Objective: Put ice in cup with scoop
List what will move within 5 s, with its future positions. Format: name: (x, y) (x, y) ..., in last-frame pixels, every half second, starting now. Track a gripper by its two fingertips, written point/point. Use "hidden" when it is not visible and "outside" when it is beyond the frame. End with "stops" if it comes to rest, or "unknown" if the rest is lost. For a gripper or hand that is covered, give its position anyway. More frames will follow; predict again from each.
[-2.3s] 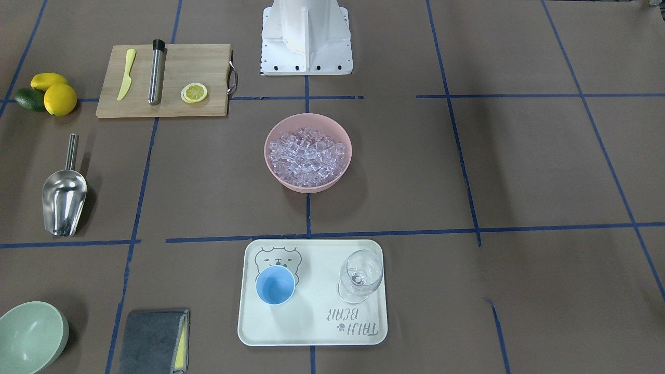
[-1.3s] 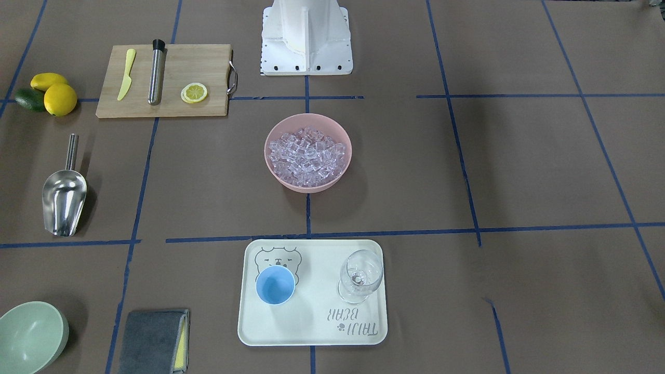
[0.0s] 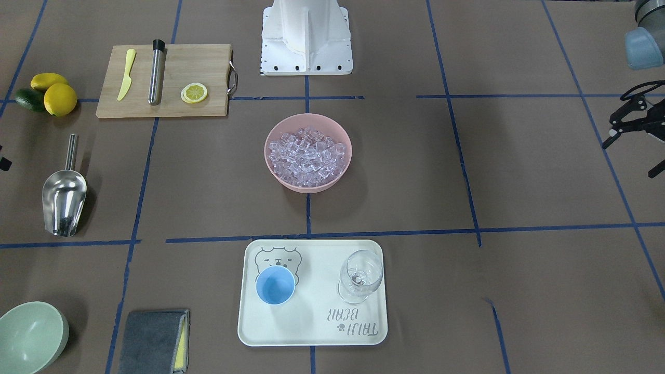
metal scoop: (64, 193) (64, 193) (64, 193) (64, 193) (64, 193) (62, 190) (58, 185) (54, 180) (53, 183) (53, 187) (56, 189)
robot's left gripper: (645, 174)/(603, 148) (631, 177)/(591, 149) (629, 178)/(590, 150) (629, 178)/(590, 150) (629, 178)/(589, 150) (629, 178)/(589, 150) (628, 179)/(588, 151) (621, 180)/(582, 151) (575, 180)/(542, 149) (556, 179)/(526, 147) (538, 180)/(509, 147)
robot's right gripper: (13, 167)/outside (70, 162)/(34, 165) (91, 154)/(54, 156) (96, 154)/(59, 156) (95, 156)/(69, 157) (92, 154)/(72, 155) (87, 153)/(75, 154) (79, 141)/(71, 141) (67, 134)/(58, 135) (58, 135)/(47, 138) (63, 148)/(50, 152)

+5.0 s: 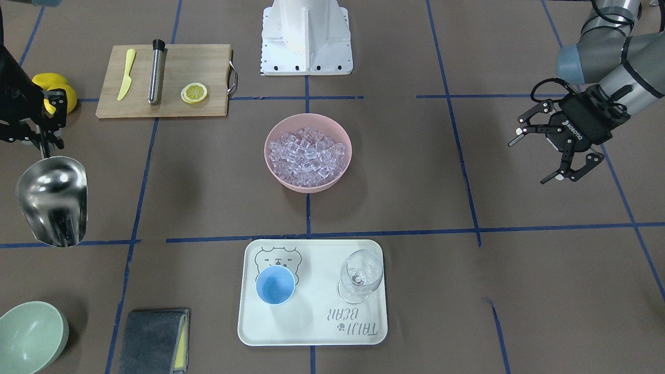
metal scoop: (52, 191) (107, 166) (162, 141) (180, 131) (184, 128) (188, 124) (190, 123) (192, 122) (194, 122) (198, 122) (202, 123)
robot's left gripper: (541, 180)/(512, 147) (488, 177)/(465, 142) (419, 176)/(402, 142) (369, 165)/(356, 134) (367, 164)/(355, 134) (365, 166)/(354, 137) (357, 161)/(348, 132) (351, 157)/(342, 128) (351, 161)/(341, 132) stops
robot's right gripper: (62, 147)/(50, 151) (89, 139)/(79, 145) (120, 104)/(112, 110) (138, 97)/(131, 103) (136, 95)/(129, 101) (135, 93)/(128, 99) (136, 93)/(130, 99) (138, 93)/(131, 99) (141, 92)/(134, 99) (143, 93)/(137, 99) (148, 97)/(143, 104)

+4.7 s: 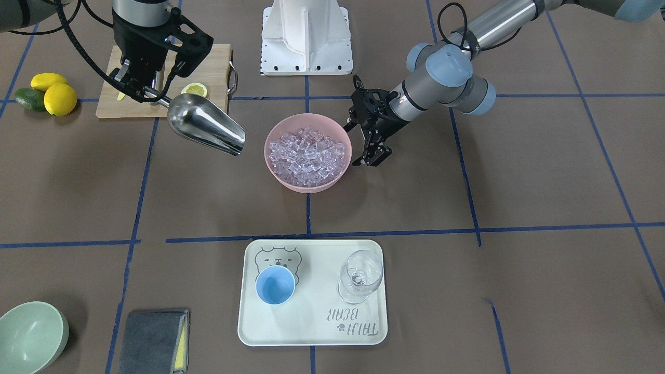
metal scoop: (199, 122) (203, 124) (211, 125) (221, 126) (231, 128) (237, 131) (241, 136) (245, 139) (251, 138) (257, 137) (262, 138)
robot's right gripper: (145, 93)/(139, 100) (149, 103)/(145, 109) (153, 118)/(152, 125) (174, 121)/(174, 128) (183, 115)/(184, 122) (192, 120)/(194, 127) (196, 127)/(198, 134) (195, 121)/(197, 128) (203, 118)/(205, 126) (212, 120)/(214, 127) (220, 123)/(222, 130)

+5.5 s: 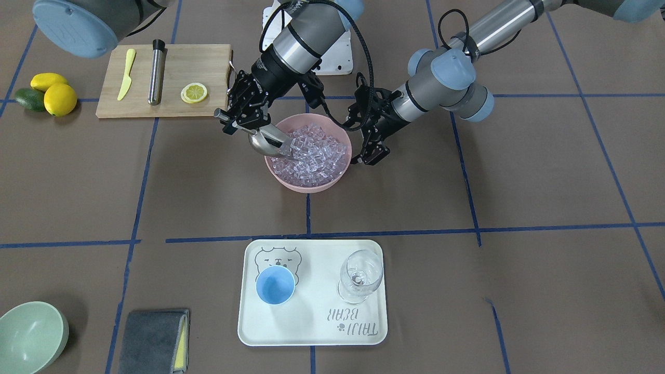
metal scoop: (267, 139) (273, 142) (278, 145) (284, 148) (285, 150) (285, 153) (285, 155) (282, 152) (279, 148) (270, 145) (262, 147)
portion of clear ice cubes: (303, 156) (305, 155) (307, 155) (309, 154) (308, 154) (307, 154) (305, 155) (300, 153) (294, 151) (283, 150) (273, 153)
single clear ice cube: (339, 143) (340, 141) (341, 139) (342, 136) (344, 135) (347, 135) (350, 134) hidden hidden hidden hidden
robot's right gripper: (225, 126)/(227, 133) (230, 131)/(232, 138) (237, 141)/(240, 147) (240, 147)/(241, 153) (236, 152)/(237, 158) (238, 157)/(238, 163) (238, 157)/(237, 163) (232, 153)/(231, 159) (226, 149)/(224, 156) (219, 143)/(215, 149) (219, 139)/(213, 146)

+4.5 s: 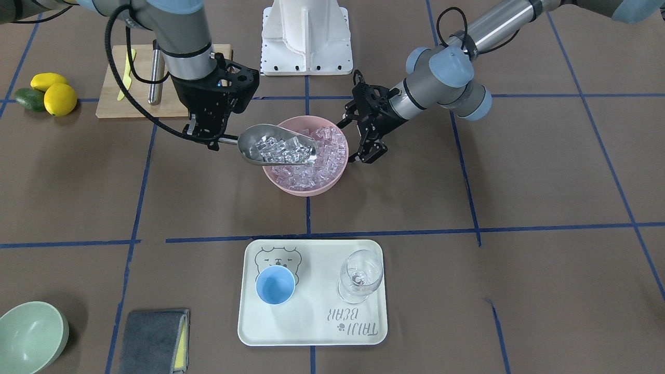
metal scoop: (269, 144) (262, 147) (246, 154) (229, 162) (233, 200) (241, 235) (245, 237) (250, 238) (250, 239) (244, 239) (239, 239)
portion of clear ice cubes: (283, 150) (273, 153) (256, 161) (238, 170) (242, 208) (248, 243) (251, 244) (254, 245) (254, 247) (251, 253) (261, 266)
robot's left gripper: (348, 160)/(339, 129) (355, 160)/(345, 129) (384, 166)/(371, 134) (416, 175)/(400, 142) (444, 183)/(426, 149) (479, 193)/(456, 157) (492, 199)/(468, 164) (495, 201)/(470, 166) stops
robot's right gripper: (219, 142)/(215, 149) (219, 140)/(213, 146) (208, 139)/(201, 145) (178, 147)/(170, 153) (186, 173)/(178, 178) (211, 194)/(202, 199) (220, 203)/(211, 208) (220, 196)/(211, 201) (216, 190)/(207, 196) (207, 190)/(199, 195) (201, 186)/(192, 192)

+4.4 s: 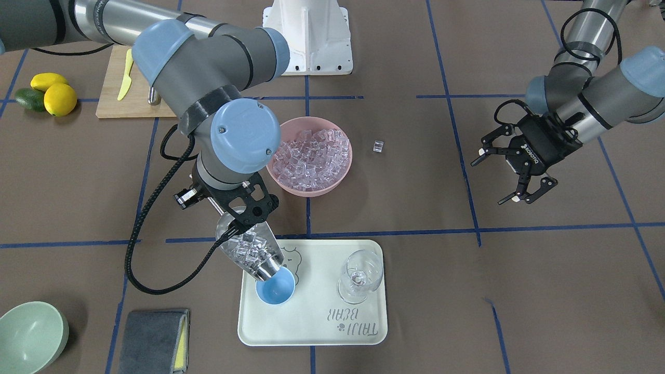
metal scoop: (245, 239) (240, 239) (235, 240) (228, 237) (211, 229) (172, 219) (133, 209) (93, 202) (48, 209) (3, 216) (1, 206)
portion of clear ice cubes: (249, 250) (259, 263) (268, 276) (274, 285) stops
robot's left gripper: (499, 201)/(474, 166) (499, 200)/(475, 166) (499, 200)/(474, 166) (498, 200)/(473, 165) (503, 200)/(478, 165) (530, 200)/(502, 168) (546, 203)/(514, 173) (599, 212)/(556, 187) (623, 212)/(577, 192) (631, 209)/(585, 190) (632, 206)/(586, 191)
robot's right gripper: (208, 189)/(200, 195) (203, 187)/(194, 193) (195, 187)/(186, 193) (186, 183)/(177, 190) (168, 178)/(159, 184) (119, 163)/(109, 169) (87, 149)/(76, 154) (69, 166)/(58, 171) (46, 172)/(34, 176) (12, 175)/outside (8, 173)/outside

